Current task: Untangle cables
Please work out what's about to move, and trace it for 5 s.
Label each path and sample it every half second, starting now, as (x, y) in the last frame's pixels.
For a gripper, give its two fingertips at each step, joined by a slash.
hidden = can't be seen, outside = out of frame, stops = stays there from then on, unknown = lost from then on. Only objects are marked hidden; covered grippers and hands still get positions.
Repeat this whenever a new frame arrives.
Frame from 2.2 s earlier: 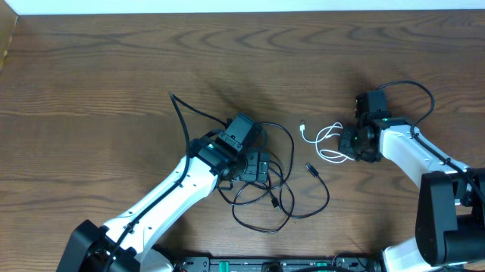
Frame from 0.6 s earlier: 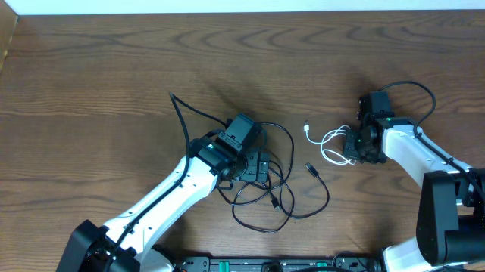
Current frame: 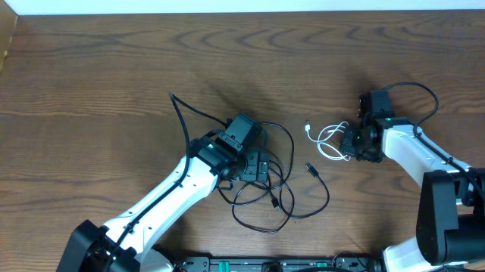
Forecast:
white cable: (330, 141) (330, 141) (330, 141) (328, 140) (322, 139) (319, 139) (319, 139) (322, 134) (330, 121) (368, 125) (404, 129)
robot's right gripper: (350, 149)/(350, 149) (350, 149)/(350, 149) (350, 149)/(350, 149) (346, 148)/(346, 148) (338, 147)/(338, 147) (337, 147)/(337, 147) (337, 147)/(337, 147) (338, 147)/(338, 147) (350, 127)/(350, 127) (394, 142)/(394, 142) (421, 158)/(421, 158)

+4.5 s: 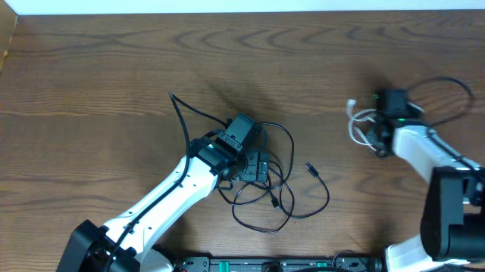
white cable: (368, 125) (404, 129) (428, 135) (433, 143) (433, 144) (433, 144) (433, 144) (433, 144) (432, 134) (432, 124) (433, 131)
robot's right gripper: (394, 142)/(394, 142) (421, 158)/(421, 158) (444, 140)/(444, 140) (437, 153)/(446, 166) (419, 141)/(439, 167) (420, 129)/(449, 157) (418, 146)/(444, 173) (433, 157)/(442, 170) (439, 163)/(439, 163) (431, 141)/(432, 142) (428, 138)/(428, 138)

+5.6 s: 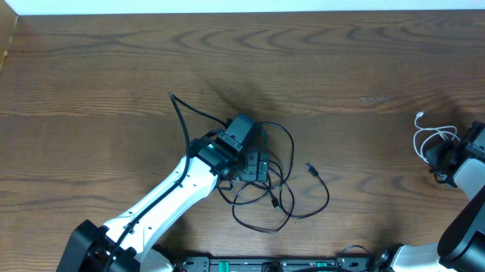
robot's right gripper: (441, 161)/(441, 161) (438, 153)/(447, 167) (436, 149)/(449, 167) (409, 137)/(422, 154) (388, 123)/(411, 139) (366, 121)/(396, 130) (385, 127)/(420, 140) (366, 116)/(403, 119) (360, 129)/(395, 132) (367, 135)/(402, 140) (370, 125)/(401, 135)

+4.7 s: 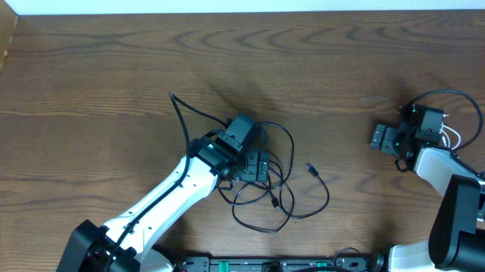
robot's right gripper: (376, 134)/(410, 142) (350, 122)/(378, 130) (300, 130)/(326, 136) (268, 145)/(295, 147) (258, 151)/(286, 151) (257, 151)/(285, 151) (259, 153)/(282, 153) (270, 158)/(270, 158) stops

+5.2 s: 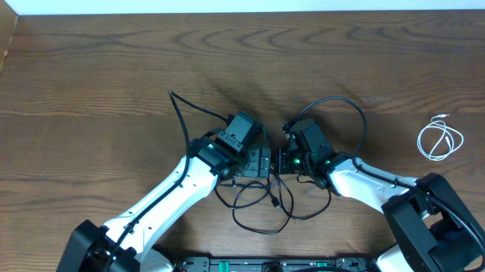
robot's left gripper: (232, 160)/(267, 164) (232, 160)/(267, 164) (228, 158)/(264, 162) (228, 158)/(263, 161) (228, 158)/(263, 161) (219, 154)/(255, 157) (194, 168)/(229, 166) (200, 183)/(229, 182) (185, 180)/(216, 174) (211, 159)/(246, 158) (240, 192)/(273, 202)
robot's right gripper: (272, 158)/(272, 158) (274, 158)/(274, 158) (274, 158)/(274, 158) (274, 158)/(274, 158) (274, 158)/(274, 158) (274, 158)/(274, 158) (274, 159)/(275, 159) (272, 158)/(276, 159) (257, 154)/(282, 153) (285, 150)/(318, 156) (301, 145)/(332, 157)

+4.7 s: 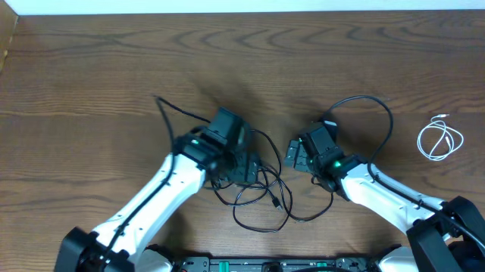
tangled black cable: (262, 183) (262, 183) (261, 183) (259, 179) (249, 165) (239, 159) (230, 154) (220, 150) (219, 149) (217, 147) (214, 141)
robot's left gripper: (224, 172)/(258, 175) (250, 194)/(283, 207) (265, 195)/(281, 204) (267, 190)/(279, 197) (246, 171)/(254, 174) (206, 160)/(218, 160) (212, 151)/(226, 148) (233, 180)/(246, 179) (230, 187)/(243, 186) (229, 186)/(242, 186) (218, 185)/(231, 186)

